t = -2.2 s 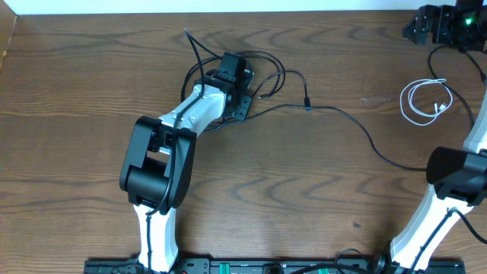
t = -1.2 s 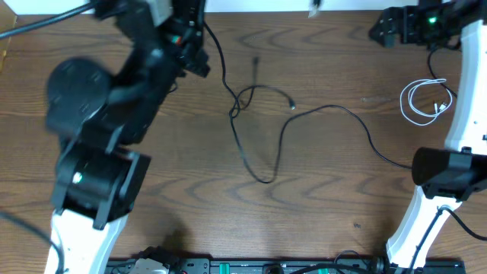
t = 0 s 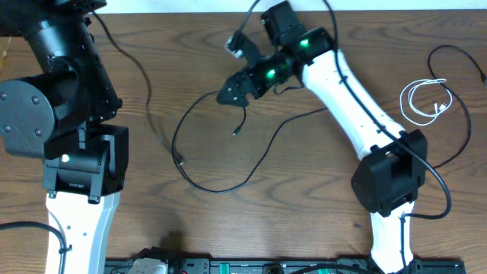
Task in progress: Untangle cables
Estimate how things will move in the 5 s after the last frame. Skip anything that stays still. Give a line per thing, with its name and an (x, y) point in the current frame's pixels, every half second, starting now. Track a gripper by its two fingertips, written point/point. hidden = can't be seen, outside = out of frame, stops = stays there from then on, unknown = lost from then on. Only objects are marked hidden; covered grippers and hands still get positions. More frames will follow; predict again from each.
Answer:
long black cable: (331, 126) (331, 126) (331, 126) (331, 125) (361, 111) (414, 101) (429, 106) (423, 111) stops
short black cable: (133, 72) (117, 164) (122, 165) (131, 156) (139, 154) (147, 142) (153, 133) stops
robot's left gripper: outside outside (33, 20)/(36, 19) (77, 78)/(79, 78) (110, 83)/(111, 82) (135, 77)/(136, 76) (150, 72)/(152, 72) stops
robot's right gripper: (217, 102)/(236, 86) (174, 141)/(195, 122) (168, 157)/(184, 141) (171, 156)/(181, 146) (213, 133)/(213, 133) (459, 11)/(459, 11) outside (459, 54)/outside (377, 78)/(409, 84) (324, 93)/(349, 92) (334, 97)/(350, 98)

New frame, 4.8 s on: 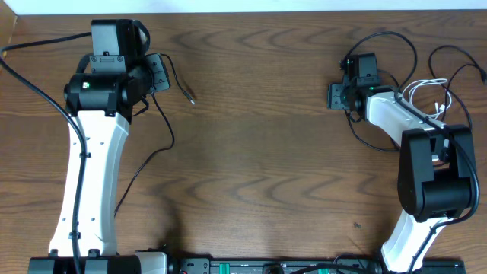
long black cable: (422, 111) (422, 111) (426, 113) (452, 104) (448, 103) (443, 103) stops
short black cable: (154, 131) (155, 131) (155, 131) (155, 131) (179, 142) (203, 152) (214, 160) (216, 164) (216, 164) (216, 164) (226, 155)
robot's left gripper: (153, 71)/(154, 71) (154, 72)/(155, 72) (155, 72)/(156, 71) (155, 70)/(157, 70) (169, 69)/(170, 69) (227, 84)/(257, 84) (194, 34)/(233, 36) (74, 51)/(116, 35) (78, 71)/(114, 50) (80, 75)/(116, 54) (81, 75)/(116, 54)
robot's right gripper: (330, 94)/(351, 95) (338, 99)/(347, 100) (356, 104)/(356, 104) outside (458, 67)/outside (425, 46)/(458, 60) (362, 53)/(395, 56) (266, 97)/(291, 78) (232, 164)/(244, 143) (227, 173)/(234, 158) (237, 152)/(237, 152)

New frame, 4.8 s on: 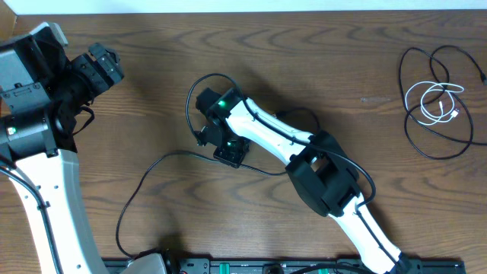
short black cable: (216, 166) (240, 138) (255, 122) (255, 122) (255, 122) (255, 122) (257, 118) (311, 95) (391, 75) (472, 55) (472, 55)
robot's left gripper: (81, 75)/(116, 54) (81, 76)/(116, 54) (81, 75)/(115, 53) (122, 87)/(155, 69) (135, 90)/(168, 76) stops
robot's right gripper: (233, 163)/(233, 163) (265, 78)/(265, 78) (339, 38)/(342, 37) (296, 90)/(315, 86) (263, 110)/(278, 99) (271, 111)/(282, 103) (280, 112)/(280, 112) outside outside (458, 29)/outside (368, 40)/(411, 39)

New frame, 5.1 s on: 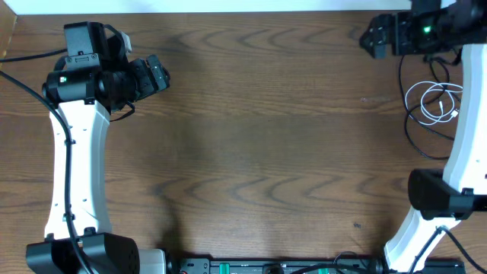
robot's left gripper: (135, 90)/(168, 75) (135, 90)/(168, 75) (135, 90)/(168, 75) (135, 90)/(168, 75) (135, 90)/(168, 75) (135, 90)/(168, 75) (135, 90)/(168, 75) (135, 90)/(168, 75) (135, 90)/(168, 75) (134, 90)/(167, 75) (118, 93)/(155, 80)
robot's right gripper: (360, 44)/(403, 40) (364, 52)/(413, 42) (363, 52)/(411, 42) (366, 85)/(417, 64) (353, 122)/(400, 99) (346, 151)/(391, 132) (344, 160)/(387, 142) (340, 164)/(381, 147) stops

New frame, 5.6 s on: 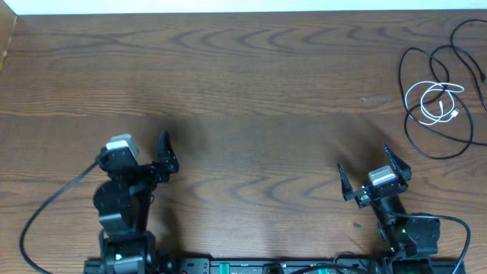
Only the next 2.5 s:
robot's left gripper: (129, 140)/(166, 134) (138, 153)/(176, 152) (142, 155)/(181, 156) stops

